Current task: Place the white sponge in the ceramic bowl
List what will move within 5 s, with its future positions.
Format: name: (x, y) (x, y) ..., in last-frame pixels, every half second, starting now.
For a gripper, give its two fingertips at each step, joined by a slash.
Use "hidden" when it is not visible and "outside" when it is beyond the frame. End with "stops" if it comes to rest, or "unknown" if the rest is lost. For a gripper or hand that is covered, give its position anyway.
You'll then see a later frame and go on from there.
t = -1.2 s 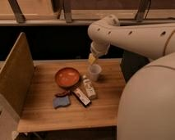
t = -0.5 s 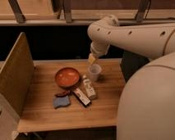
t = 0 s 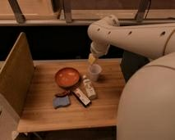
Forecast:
robot's right gripper: (90, 64)/(102, 54) (90, 64)/(102, 54) (89, 70)/(99, 59) (76, 95)/(81, 82) (66, 96)/(68, 82) (58, 94)/(58, 79) (56, 98)/(56, 83) (53, 106)/(51, 91) (54, 111)/(52, 96) (54, 111)/(52, 97) (54, 113)/(52, 100)

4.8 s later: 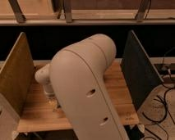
robot's right gripper: (53, 112)/(52, 99) (54, 113)/(53, 100) (56, 113)/(54, 101) (57, 112)/(56, 104) (57, 106)/(57, 105) (52, 96)/(51, 95) (57, 84)/(57, 83) (58, 83)/(58, 82) (66, 77)/(65, 76) (65, 75)/(64, 74) (62, 77)/(62, 74)

